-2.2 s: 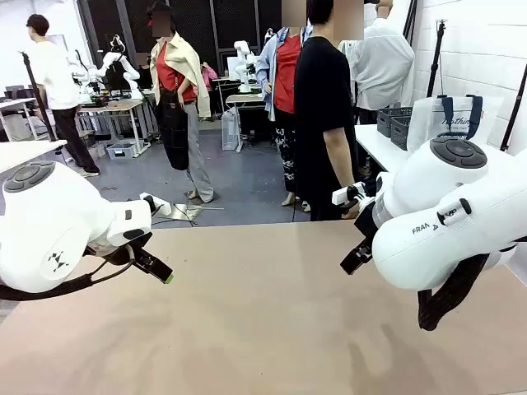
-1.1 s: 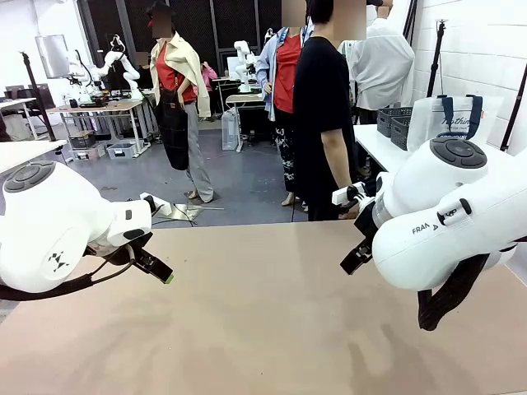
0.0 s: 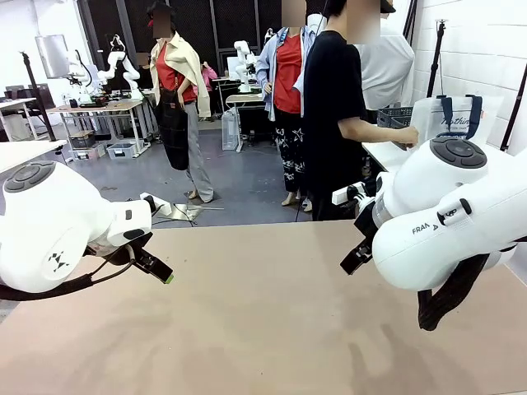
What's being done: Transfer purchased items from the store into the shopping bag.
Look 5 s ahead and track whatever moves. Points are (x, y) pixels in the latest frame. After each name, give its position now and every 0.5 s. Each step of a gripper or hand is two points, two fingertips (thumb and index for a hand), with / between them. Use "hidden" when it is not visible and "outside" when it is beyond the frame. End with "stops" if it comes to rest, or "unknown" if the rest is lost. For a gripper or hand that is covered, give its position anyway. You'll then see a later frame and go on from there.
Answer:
translucent white shopping bag with navy handles: (453, 132) (438, 133) (417, 139) (380, 152) (302, 191) (277, 222) (277, 230) (277, 237) stops
hand on the left: (414, 133)/(416, 142) (400, 135)/(406, 145) (375, 142)/(382, 153) (339, 152)/(345, 164) (280, 171)/(280, 183) (262, 183)/(260, 198) (262, 184)/(260, 199) (262, 185)/(259, 200) (261, 197)/(258, 211) (258, 205)/(254, 218) (291, 200)/(288, 212)
hand on the right: outside (389, 134)/(397, 140) outside outside (325, 177)/(323, 191) (306, 208)/(315, 233) (324, 196)/(330, 216) (341, 185)/(345, 199) (355, 196)/(359, 210) (347, 200)/(349, 213) outside

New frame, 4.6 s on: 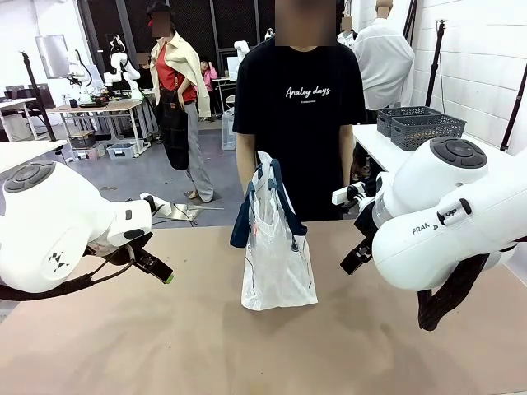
dark gray plastic basket: (427, 132) (427, 132) (427, 132) (427, 132) (427, 132) (427, 132) (427, 132) (427, 132) (421, 120) (432, 124) (443, 128)
hand on the left: (257, 206)/(254, 219) (300, 198)/(296, 210) (342, 190)/(338, 201) (376, 184)/(372, 194) outside outside (399, 153)/(395, 163) (403, 142)/(400, 151) (399, 116)/(413, 128) (398, 118)/(413, 134) (397, 121)/(414, 140)
hand on the right: (344, 200)/(346, 213) outside outside outside outside outside outside outside (384, 112)/(395, 113) (390, 113)/(401, 116) (396, 115)/(406, 119)
robot's left gripper: (169, 281)/(143, 264) (169, 281)/(143, 264) (169, 281)/(143, 264) (169, 281)/(143, 264) (187, 275)/(162, 261) (194, 231)/(170, 222) (222, 194)/(197, 189) (228, 192)/(201, 188) (254, 182)/(224, 182) (257, 186)/(224, 192) (261, 181)/(228, 189)
robot's right gripper: (373, 252)/(345, 271) (373, 252)/(345, 271) (373, 252)/(345, 271) (373, 252)/(345, 271) (362, 246)/(334, 263) (365, 201)/(334, 211) (363, 164)/(332, 173) (360, 163)/(327, 172) (343, 156)/(308, 160) (323, 152)/(290, 152) (310, 156)/(278, 156)

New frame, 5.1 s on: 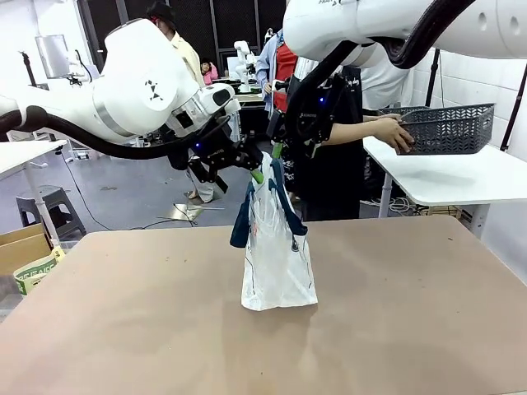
translucent white shopping bag with navy handles: (277, 239) (276, 239) (276, 239) (276, 239) (276, 239) (275, 239) (274, 238) (270, 236) (265, 234) stops
dark gray plastic basket: (445, 129) (421, 157) (408, 185) (408, 212) (408, 239) (408, 245) (409, 246) (412, 247) stops
brown spiral notebook: hidden hidden hidden hidden (403, 242) (403, 243) (405, 243) (418, 235) (390, 181) (344, 131) (327, 133)
yellow and black screwdriver: hidden hidden hidden hidden (424, 284) (425, 285) (428, 287) (433, 288) stops
hand on the left: (397, 121)/(414, 141) (371, 136)/(379, 159) (355, 153)/(357, 178) (355, 172)/(354, 198) (355, 191)/(351, 218) (354, 197)/(350, 222) (355, 198)/(350, 222) (358, 199)/(352, 221) (352, 171)/(351, 190) (331, 140)/(335, 155) (314, 138)/(318, 151)
hand on the right: (398, 115)/(408, 120) (382, 135)/(396, 143) (373, 154)/(389, 164) (374, 171)/(391, 183) (375, 189)/(393, 201) (379, 175)/(399, 186) (385, 162)/(405, 173) (399, 189)/(414, 196) (389, 163)/(399, 172) (383, 177)/(391, 186) (391, 245)/(401, 257)
robot's left gripper: (261, 182)/(228, 190) (258, 188)/(225, 196) (258, 189)/(226, 198) (259, 194)/(227, 202) (261, 197)/(229, 205) (259, 200)/(235, 206) (253, 204)/(244, 207) (246, 204)/(245, 204) (226, 203)/(226, 203) (212, 208)/(212, 208) (205, 205)/(205, 205)
robot's right gripper: (308, 157)/(276, 157) (296, 162)/(265, 161) (290, 175)/(259, 175) (293, 182)/(262, 181) (294, 183)/(262, 182) (290, 186)/(267, 186) (282, 191)/(276, 191) (284, 191)/(284, 191) (300, 189)/(300, 189) (311, 192)/(310, 192) (317, 191)/(316, 191)

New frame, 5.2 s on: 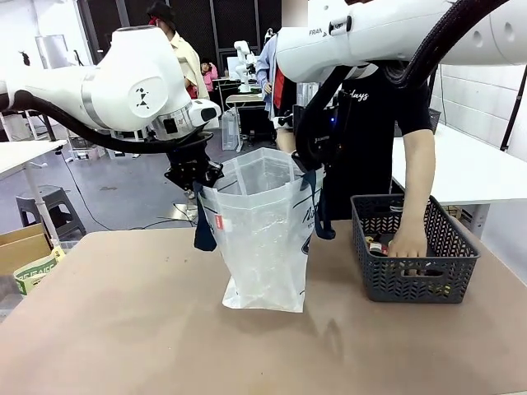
brown spiral notebook: (324, 133) (324, 135) (328, 140) (331, 139) (325, 138) (306, 136) (248, 95) (243, 103) (251, 156) (266, 210) (268, 270)
black boxy item: (417, 274) (408, 267) (399, 242) (418, 232) (409, 218) (390, 183) (346, 170) (343, 170) (354, 173) (349, 166) (318, 145)
yellow and black screwdriver: (435, 289) (428, 274) (425, 273) stops
hand on the left: (311, 138)/(315, 151) (311, 138)/(315, 151) (313, 138)/(319, 151) (314, 138)/(322, 151) (309, 138)/(314, 150) (294, 137)/(293, 148) (238, 76)/(248, 80) (231, 67)/(242, 77) (232, 125)/(247, 128) (240, 178)/(252, 177) (236, 153)/(241, 162)
hand on the right: (391, 257)/(400, 272) (390, 255)/(402, 271) (408, 230)/(411, 253) (407, 221)/(423, 245) (397, 206)/(414, 230) (380, 165)/(380, 193) (344, 153)/(336, 179) (339, 153)/(333, 179) (346, 157)/(342, 180) (344, 151)/(339, 174) (321, 134)/(313, 157)

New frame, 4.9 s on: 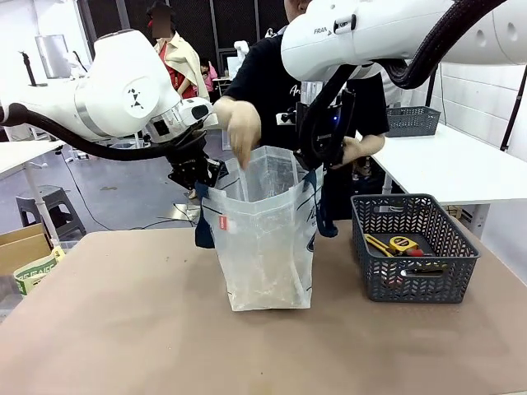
black boxy item: (333, 154) (261, 108) (256, 154) (261, 206) (265, 258) (268, 290) stops
yellow tape measure: (403, 245) (403, 245) (403, 245) (403, 245) (403, 245) (403, 245) (403, 245) (398, 246) (394, 244) (392, 242) (382, 239)
yellow utility knife: (379, 246) (379, 246) (379, 246) (379, 246) (379, 246) (379, 246) (379, 246) (379, 246) (381, 247) (384, 248) (394, 244)
yellow and black screwdriver: (425, 271) (425, 271) (425, 271) (425, 271) (425, 271) (425, 271) (425, 271) (425, 271) (424, 265) (422, 255) (418, 252)
stubby red screwdriver: (415, 253) (415, 253) (415, 253) (415, 253) (415, 253) (415, 253) (415, 253) (414, 253) (409, 253) (402, 252) (397, 253)
hand on the left: (240, 160)/(245, 169) (224, 123)/(227, 136) (229, 142)/(235, 151) (239, 143)/(243, 153) (250, 145)/(251, 155) (285, 159)/(284, 170) (357, 192)/(355, 204) (383, 223)/(378, 238) (385, 234)/(377, 250) (389, 232)/(382, 247) (390, 239)/(385, 253)
hand on the right: (336, 144)/(329, 165) (262, 93)/(249, 123) (245, 133)/(245, 158) (244, 129)/(243, 149) (244, 124)/(240, 140) (278, 146)/(277, 161) (364, 206)/(374, 227) (398, 233)/(413, 254) (400, 236)/(417, 253) (403, 236)/(422, 251) (406, 242)/(425, 253)

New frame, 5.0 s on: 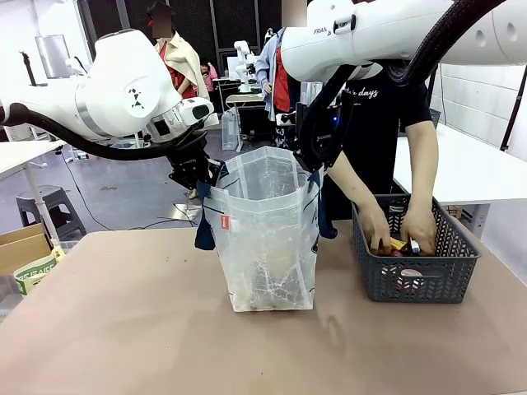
yellow tape measure: (382, 239) (384, 242) (376, 209) (352, 165) (274, 114) (257, 157) (284, 267) (295, 284) (294, 285) stops
yellow utility knife: (394, 244) (395, 246) (385, 212) (359, 168) (279, 118) (251, 164) (267, 297) (268, 298) (269, 299) stops
yellow and black screwdriver: (418, 252) (417, 250) (415, 220) (397, 182) (322, 140) (296, 131) (277, 127) (255, 153) (255, 219) (254, 295) (254, 295)
white marker with blue cap: (414, 244) (418, 244) (420, 212) (420, 180) hidden hidden (283, 122) (260, 142) (259, 213) (263, 288) (263, 288)
stubby red screwdriver: (397, 253) (391, 253) (392, 249) (392, 246) (386, 257) stops
hand on the left: (390, 239)/(385, 253) (392, 241)/(394, 254) (385, 204)/(384, 221) (361, 155)/(357, 179) (283, 103)/(276, 133) (268, 152)/(245, 173) (262, 109)/(246, 143) (240, 88)/(235, 109) (251, 105)/(254, 122) (303, 130)/(310, 143) (361, 155)/(366, 160)
hand on the right: (406, 242)/(425, 253) (408, 243)/(427, 250) (408, 209)/(428, 219) (394, 169)/(411, 182) (324, 132)/(322, 147) (301, 124)/(298, 139) (283, 119)/(277, 133) (255, 131)/(246, 145) (244, 144)/(245, 162) (311, 141)/(316, 158) (380, 202)/(392, 216)

